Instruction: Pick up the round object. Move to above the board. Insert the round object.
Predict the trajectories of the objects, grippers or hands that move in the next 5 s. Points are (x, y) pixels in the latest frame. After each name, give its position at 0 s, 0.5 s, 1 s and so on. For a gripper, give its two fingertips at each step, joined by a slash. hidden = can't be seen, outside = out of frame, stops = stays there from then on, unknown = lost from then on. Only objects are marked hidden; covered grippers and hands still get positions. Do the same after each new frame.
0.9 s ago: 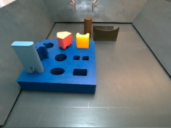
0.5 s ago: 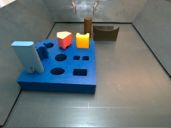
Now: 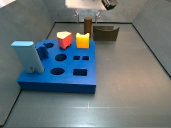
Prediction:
brown cylinder: (88, 28) (86, 27) (87, 27) (86, 26) (83, 21) (79, 10) (77, 1) (77, 8) (80, 16) (80, 22) (71, 34)
gripper: (95, 24)/(80, 23) (91, 26)/(84, 26) (91, 26)/(84, 25) (92, 25)/(85, 25) (87, 21)/(80, 20) (84, 8)/(76, 7) outside (83, 2)/(73, 1) (88, 15)/(75, 14) (89, 20)/(76, 18) (77, 33)/(66, 32)

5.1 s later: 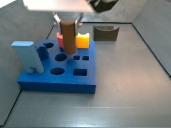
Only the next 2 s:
brown cylinder: (69, 37) (66, 44) (58, 43) (58, 45) (58, 45)
gripper: (76, 36)/(64, 35) (73, 42)/(62, 41) (65, 40)/(53, 40) (64, 43)/(53, 42) (66, 45)/(55, 44)

